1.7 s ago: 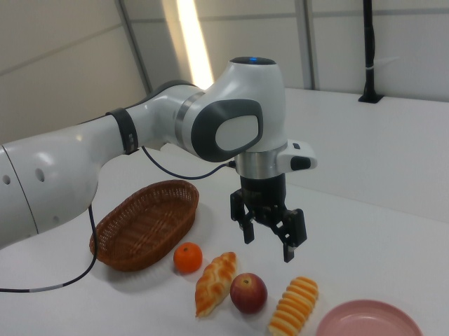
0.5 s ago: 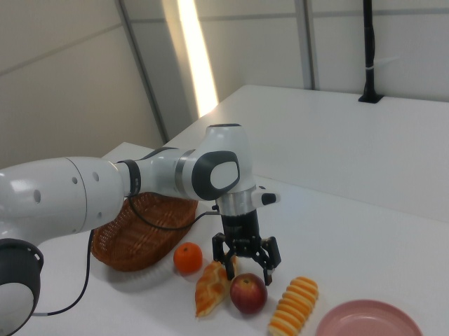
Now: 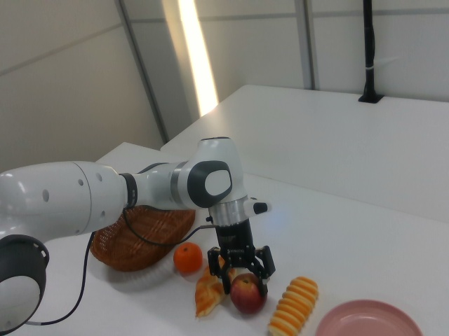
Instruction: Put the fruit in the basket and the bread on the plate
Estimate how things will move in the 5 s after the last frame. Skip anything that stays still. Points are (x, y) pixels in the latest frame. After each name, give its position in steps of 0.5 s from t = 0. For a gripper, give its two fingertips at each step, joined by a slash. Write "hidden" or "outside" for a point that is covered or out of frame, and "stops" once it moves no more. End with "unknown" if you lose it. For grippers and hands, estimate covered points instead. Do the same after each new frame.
red apple: (248, 293) (216, 260) (183, 227) (164, 211) (160, 220) (157, 228) stops
pointed braided bread: (215, 284) (215, 284) (215, 284) (215, 284) (215, 284) (215, 284) (215, 284) (215, 284) (226, 282) (240, 279) (254, 276)
gripper: (264, 294)/(231, 293) (265, 286)/(234, 285) (208, 210)/(181, 213) (172, 215)/(147, 221) (168, 225)/(142, 232) (189, 201)/(162, 202) (228, 245)/(198, 244) (239, 269)/(209, 269) (235, 275)/(217, 275) (229, 276)/(224, 277) (262, 265)/(256, 263)

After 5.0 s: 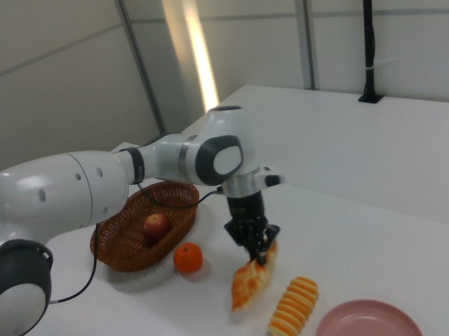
pointed braided bread: (254, 276) (300, 298) (346, 320) (358, 323) stops
orange: (188, 258) (188, 258) (188, 258) (188, 258) (188, 258) (188, 258) (190, 258) (191, 258) (193, 258) (195, 246) (189, 234)
gripper: (262, 265)/(256, 263) (339, 287)/(332, 284) (361, 317)/(356, 314) (376, 316)/(351, 303) (300, 252)/(265, 240) (217, 239)/(185, 235) (202, 257)/(173, 257) (202, 257)/(173, 256) (206, 254)/(181, 254) (209, 252)/(186, 251) (206, 222)/(183, 219)

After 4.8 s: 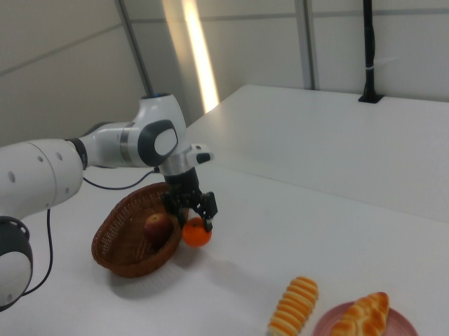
orange: (196, 232) (175, 236) (154, 239) (133, 242) hidden hidden hidden hidden hidden hidden hidden
ridged bread roll: (294, 307) (294, 307) (294, 307) (294, 307) (294, 307) (294, 307) (294, 307) (294, 307) (301, 300) (307, 293) (325, 297)
gripper: (209, 231)/(186, 228) (180, 217)/(157, 216) (132, 220)/(110, 221) (144, 230)/(120, 231) (192, 213)/(166, 209) (277, 262)/(249, 248) (306, 300)/(276, 285) (312, 307)/(281, 294) (309, 309)/(289, 301) (303, 291)/(297, 289) (352, 307)/(345, 303)

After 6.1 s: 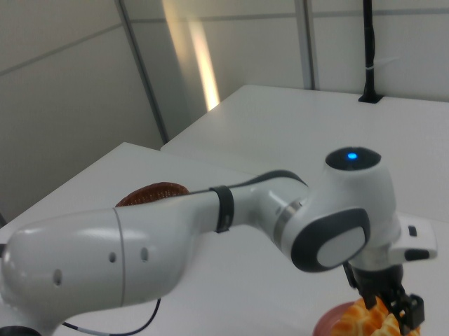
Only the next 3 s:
gripper: (407, 333)/(374, 309) (311, 235)/(275, 219) (289, 215)/(253, 202) (289, 219)/(254, 206) (287, 222)/(252, 209) stops

